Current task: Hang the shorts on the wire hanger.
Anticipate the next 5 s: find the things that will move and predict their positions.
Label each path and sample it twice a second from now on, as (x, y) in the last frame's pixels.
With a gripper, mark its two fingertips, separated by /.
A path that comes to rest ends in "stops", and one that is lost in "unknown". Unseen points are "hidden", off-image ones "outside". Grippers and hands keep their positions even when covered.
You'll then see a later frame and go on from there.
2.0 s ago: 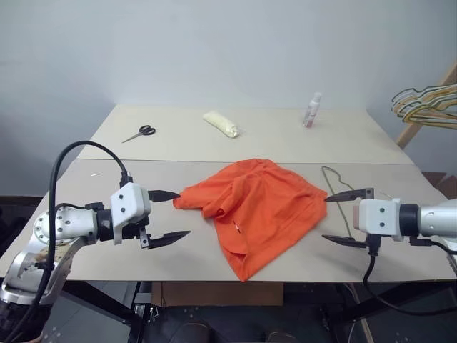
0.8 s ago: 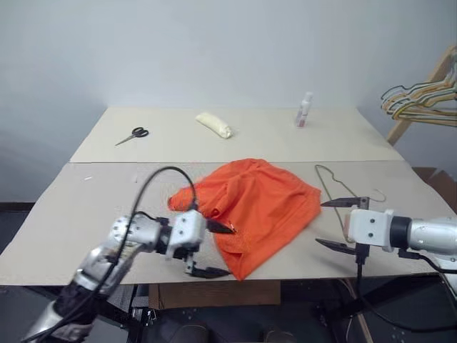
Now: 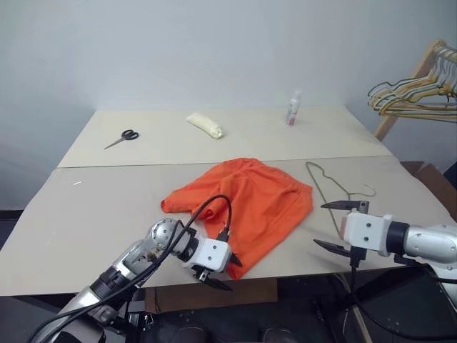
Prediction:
orange shorts: (241, 209) (240, 209) (240, 210) (231, 211) (224, 208) (218, 205) (218, 208) (221, 219) (212, 71) (214, 194) (212, 208)
green wire hanger: (336, 197) (336, 197) (336, 197) (332, 196) (329, 195) (329, 195) (331, 195) (335, 198) (338, 192) (318, 190) (325, 193)
left gripper: (243, 267)/(233, 290) (241, 269)/(235, 285) (238, 274)/(236, 278) (201, 259)/(200, 263) (179, 245)/(179, 249) (170, 233)/(169, 237) (169, 236)/(169, 240) (160, 234)/(159, 238) (119, 0)/(116, 0) (152, 229)/(152, 232) (162, 236)/(163, 251)
right gripper: (320, 207)/(313, 239) (320, 207)/(313, 239) (321, 207)/(313, 239) (316, 202)/(310, 235) (301, 204)/(298, 234) (284, 199)/(286, 224) (281, 224)/(282, 229) (285, 242)/(285, 245) (316, 48)/(313, 51) (276, 208)/(276, 212) (282, 211)/(285, 216)

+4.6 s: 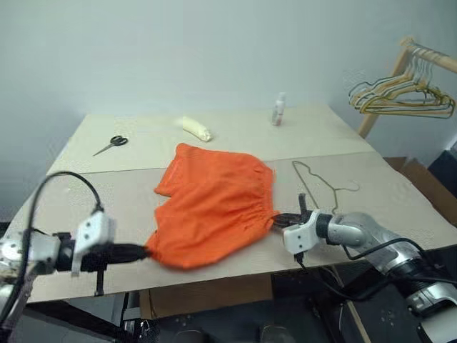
orange shorts: (211, 204) (212, 209) (212, 215) (213, 219) stops
green wire hanger: (323, 192) (326, 193) (329, 193) (331, 194) (330, 194) (326, 190) (305, 159) (264, 123) (242, 124) (237, 119) (220, 120)
left gripper: (151, 250)/(151, 254) (165, 232)/(166, 250) (179, 214)/(180, 247) (192, 201)/(193, 245) (200, 205)/(200, 249) (202, 207)/(204, 249) (205, 175)/(217, 202) (212, 119)/(229, 124) (212, 103)/(215, 103) (206, 97)/(208, 97) (176, 84)/(179, 86)
right gripper: (272, 217)/(272, 221) (284, 210)/(288, 214) (296, 202)/(304, 208) (307, 197)/(317, 203) (314, 203)/(318, 208) (315, 206)/(316, 209) (302, 187)/(302, 189) (274, 163)/(273, 165) (257, 165)/(253, 171) (261, 159)/(246, 179) (279, 189)/(276, 211)

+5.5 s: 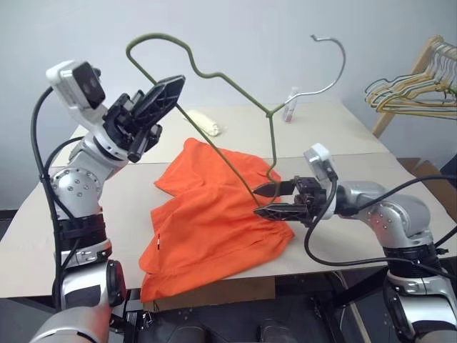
orange shorts: (214, 219) (213, 219) (212, 219) (211, 219) (212, 219) (211, 220) (204, 221) (207, 218) (208, 216) (208, 214) (201, 216)
green wire hanger: (231, 114) (245, 95) (272, 96) (330, 190) (327, 223) (320, 220) (304, 208) (296, 200) (289, 188) (282, 177) (264, 173)
left gripper: (181, 76)/(185, 77) (200, 115)/(206, 126) (214, 168)/(219, 191) (202, 223)/(195, 259) (209, 216)/(203, 253) (206, 216)/(202, 253) (206, 222)/(201, 260) (206, 216)/(202, 254) (207, 208)/(204, 246) (208, 201)/(206, 238) (213, 161)/(210, 195)
right gripper: (252, 191)/(253, 211) (256, 185)/(256, 195) (277, 190)/(276, 193) (341, 244)/(340, 246) (341, 267)/(340, 269) (334, 266)/(333, 268) (321, 249)/(321, 251) (312, 242)/(312, 244) (304, 230)/(303, 233) (296, 219)/(295, 221) (290, 210)/(289, 213)

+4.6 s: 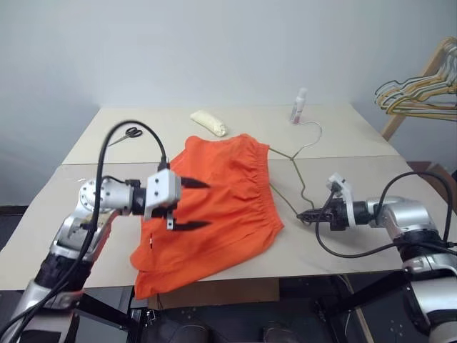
orange shorts: (208, 212) (199, 217) (191, 222) (189, 223) (186, 224) (181, 222) (177, 224) (177, 224) (188, 226) (197, 229) (202, 230)
green wire hanger: (281, 172) (260, 173) (243, 173) (238, 172) (234, 171) (225, 159) (222, 156) (214, 160) (210, 171) (209, 179) (210, 175)
left gripper: (211, 186)/(211, 223) (214, 155)/(210, 188) (215, 134)/(206, 166) (211, 145)/(206, 166) (207, 155)/(207, 165) (197, 149)/(199, 155) (195, 149)/(197, 154) (186, 153)/(189, 159) (182, 162)/(185, 169) (181, 169)/(183, 175) (184, 168)/(186, 174)
right gripper: (297, 215)/(296, 217) (288, 209)/(288, 212) (281, 204)/(280, 207) (278, 197)/(275, 206) (276, 189)/(271, 205) (291, 194)/(273, 211) (255, 217)/(244, 223) (247, 215)/(245, 218) (264, 209)/(263, 211) (275, 210)/(273, 212) (280, 211)/(279, 213)

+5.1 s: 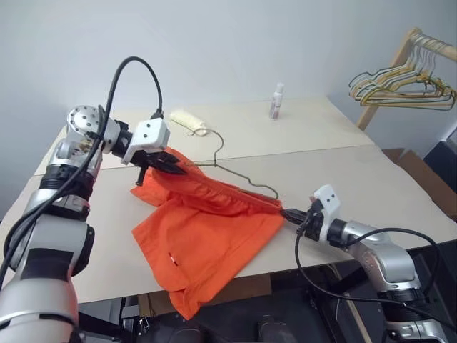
orange shorts: (203, 229) (210, 227) (230, 200) (231, 197) (233, 204) (234, 209) (254, 207) (301, 194) (349, 182) (390, 181) (401, 183)
green wire hanger: (211, 174) (209, 182) (226, 154) (229, 153) (231, 156) (234, 161) (265, 161) (339, 156) (413, 150) hidden hidden
left gripper: (184, 167)/(186, 174) (180, 171)/(181, 177) (195, 143)/(197, 149) (198, 144)/(200, 150) (201, 148)/(203, 153) (204, 152)/(206, 157) (210, 149)/(214, 158) (219, 137)/(229, 156) (228, 125)/(244, 154) (241, 120)/(261, 152) (252, 128)/(271, 162)
right gripper: (281, 211)/(280, 213) (286, 202)/(284, 204) (289, 161)/(288, 164) (279, 153)/(277, 158) (275, 158)/(271, 176) (274, 163)/(267, 181) (298, 168)/(289, 178) (355, 168)/(348, 177) (413, 169)/(408, 175) outside outside

